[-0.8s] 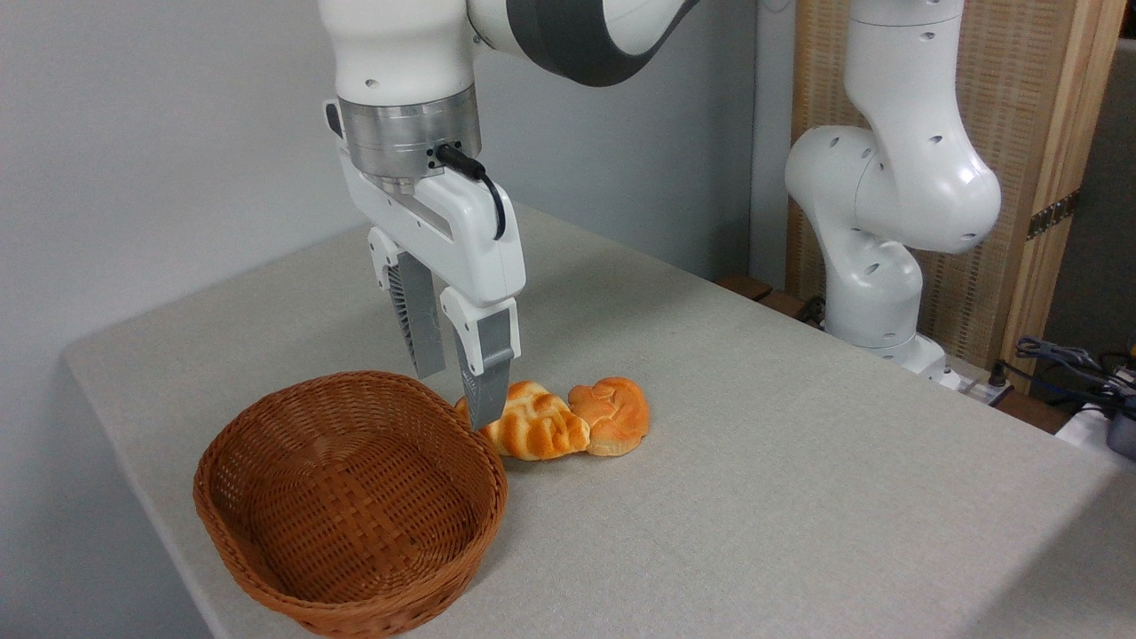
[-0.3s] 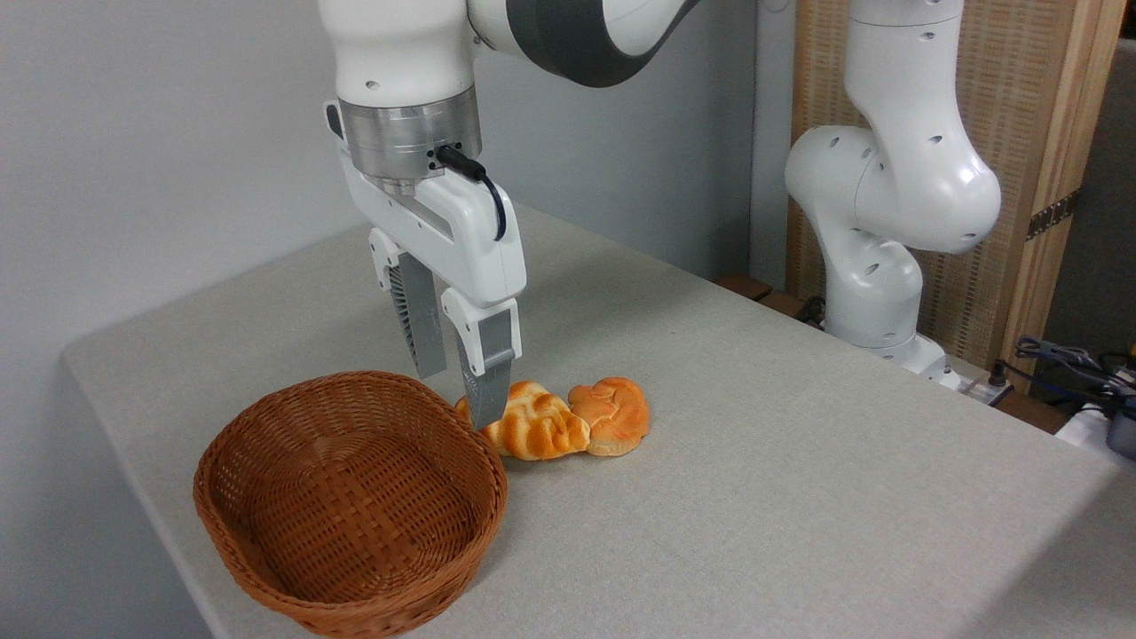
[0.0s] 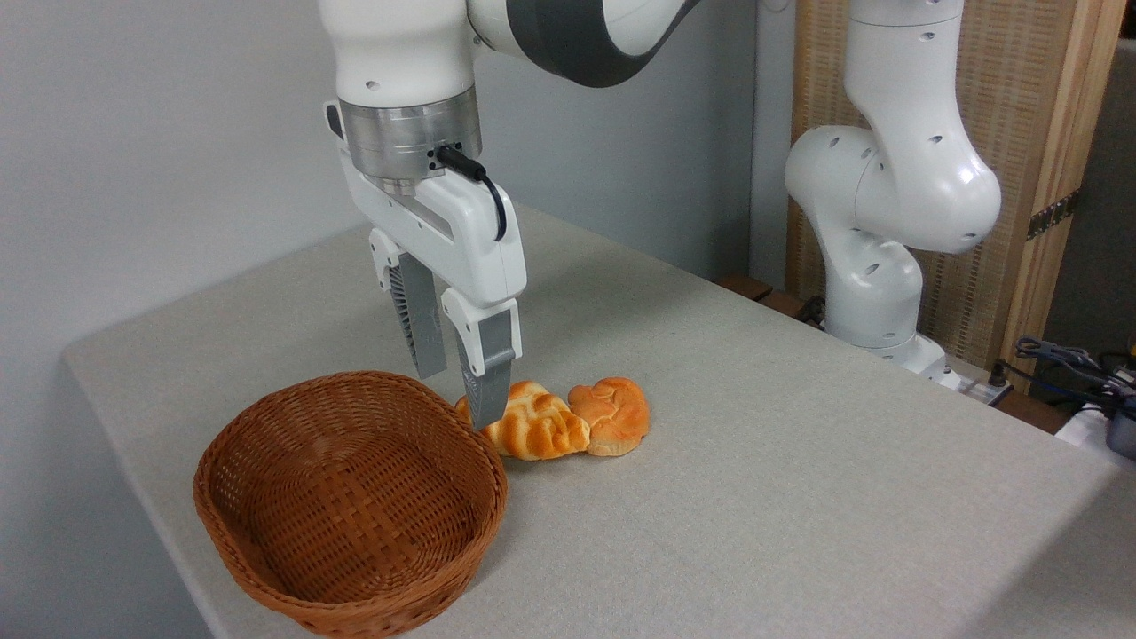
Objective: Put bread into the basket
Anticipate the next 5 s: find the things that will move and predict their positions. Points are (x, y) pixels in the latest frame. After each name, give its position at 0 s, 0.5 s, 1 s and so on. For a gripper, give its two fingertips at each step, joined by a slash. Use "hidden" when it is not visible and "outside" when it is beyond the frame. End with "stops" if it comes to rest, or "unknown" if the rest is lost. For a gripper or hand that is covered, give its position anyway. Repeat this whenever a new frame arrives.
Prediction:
long ridged bread loaf: (522, 421) (522, 421) (522, 421) (522, 421) (520, 424) (520, 427) (520, 425) (507, 416) (476, 401) (444, 386) (425, 441)
robot gripper: (488, 422)/(431, 371) (502, 421)/(446, 371) (538, 425)/(505, 380) (563, 430)/(553, 389) (542, 452)/(544, 405) (539, 462)/(543, 417) (541, 453)/(543, 417) (530, 436)/(531, 408) (501, 413)/(502, 389) (473, 389)/(473, 370) (458, 410)/(456, 381)

